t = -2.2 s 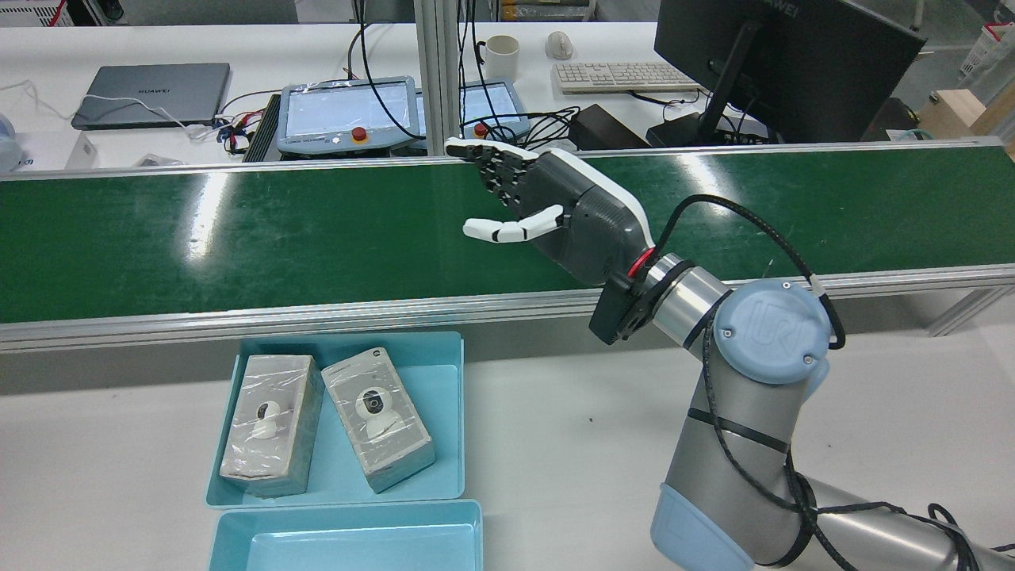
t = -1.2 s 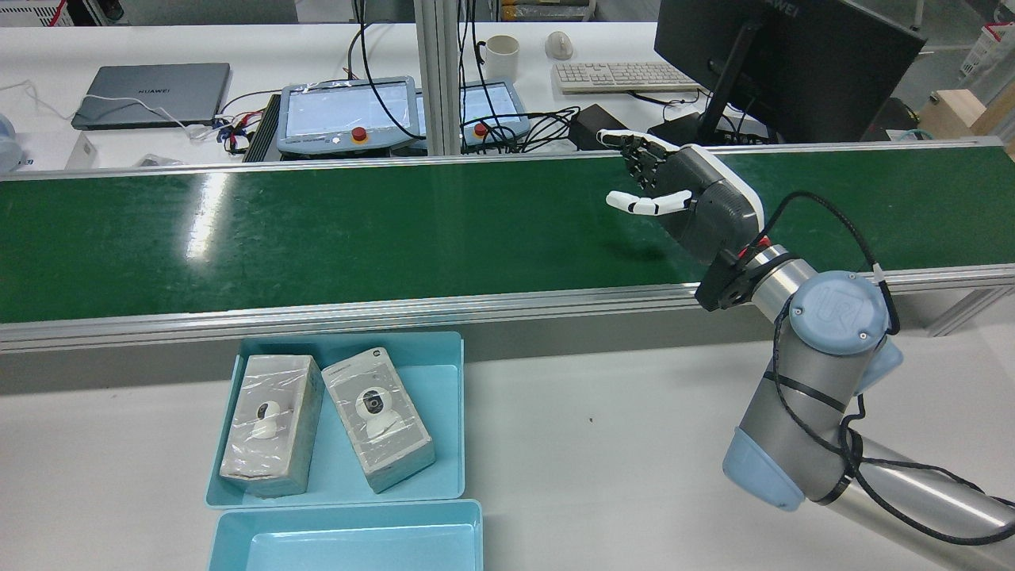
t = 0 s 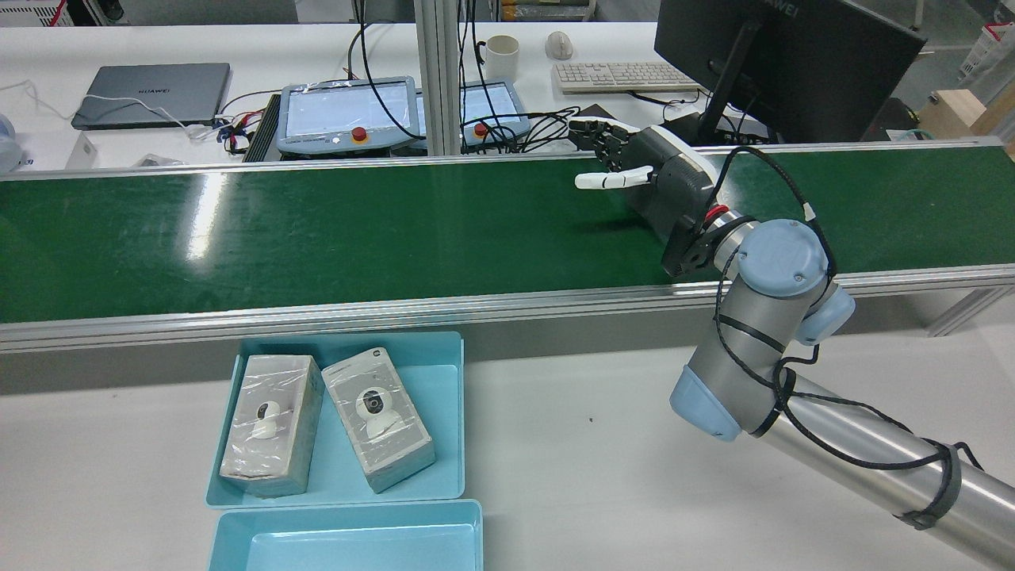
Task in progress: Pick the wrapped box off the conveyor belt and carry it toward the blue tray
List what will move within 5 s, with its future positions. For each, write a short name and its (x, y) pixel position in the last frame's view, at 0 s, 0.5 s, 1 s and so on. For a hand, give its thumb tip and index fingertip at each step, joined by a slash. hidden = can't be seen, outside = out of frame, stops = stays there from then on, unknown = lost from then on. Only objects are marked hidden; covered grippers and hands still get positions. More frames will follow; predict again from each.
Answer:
plastic-wrapped white box: hidden (8, 213) (13, 206) (27, 193) (47, 185) (68, 182) (92, 181) (124, 179) (155, 178) (181, 177) (211, 175)
five-fingered robot hand: (576, 181)/(566, 122) (572, 161)/(562, 97) (567, 163)/(556, 98) (565, 172)/(550, 104) (565, 175)/(550, 105) (566, 173)/(553, 104) stops

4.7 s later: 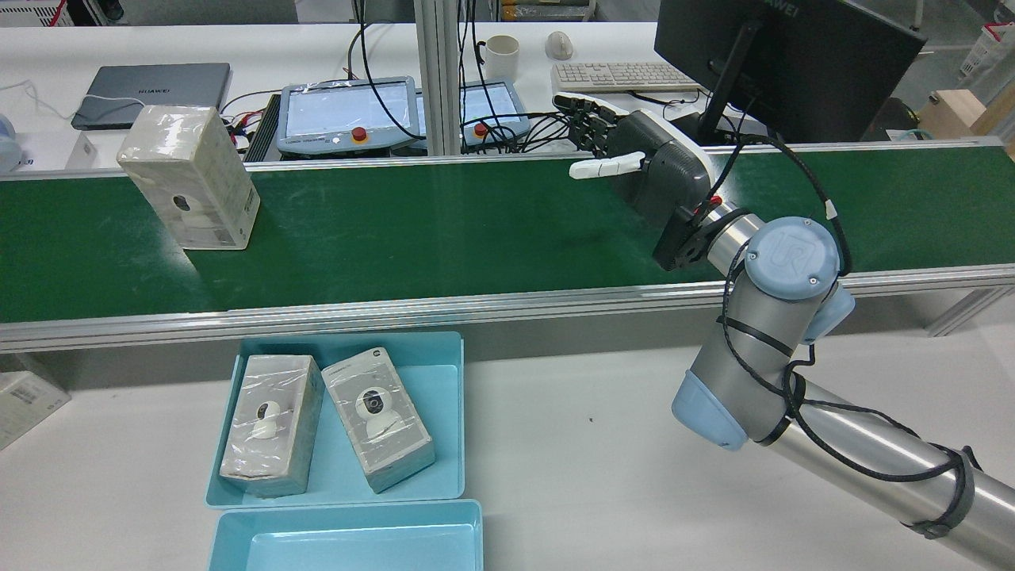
plastic-wrapped white box: (189, 176) (223, 175) (242, 174) (285, 172) (320, 170) (346, 170) (370, 169) (401, 167) (419, 167) (449, 165) (493, 164)

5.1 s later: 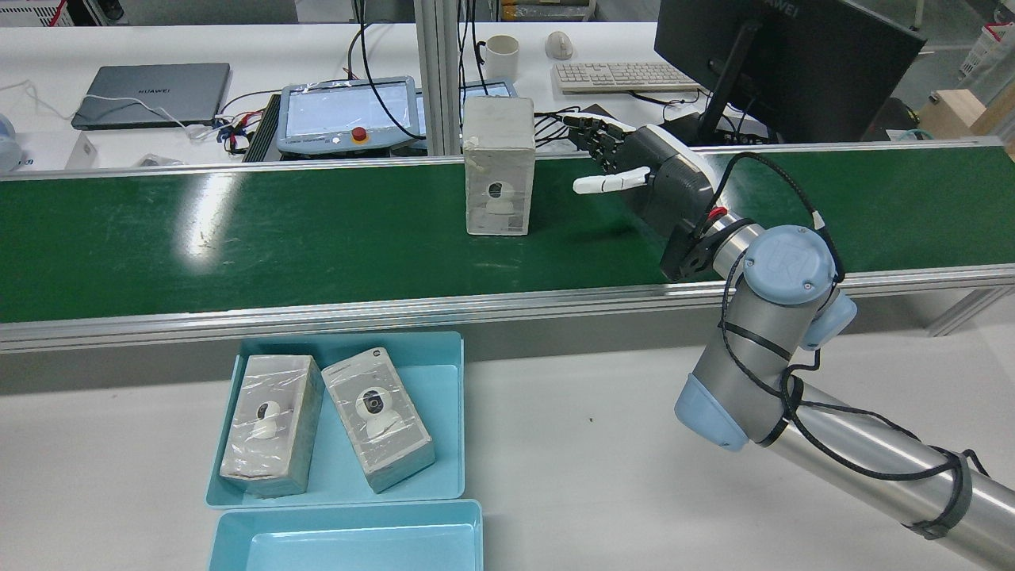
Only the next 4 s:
plastic-wrapped white box: (500, 163) (527, 163) (556, 162) (575, 163) (585, 169) (490, 212) (396, 254) (339, 300) (301, 333)
five-fingered robot hand: (574, 187)/(561, 117) (574, 187)/(561, 117) (576, 191)/(565, 121) (576, 194)/(570, 127) (577, 206)/(578, 140) (490, 251)/(482, 166) (404, 296)/(387, 192) (357, 345)/(326, 233) (319, 343)/(270, 250)

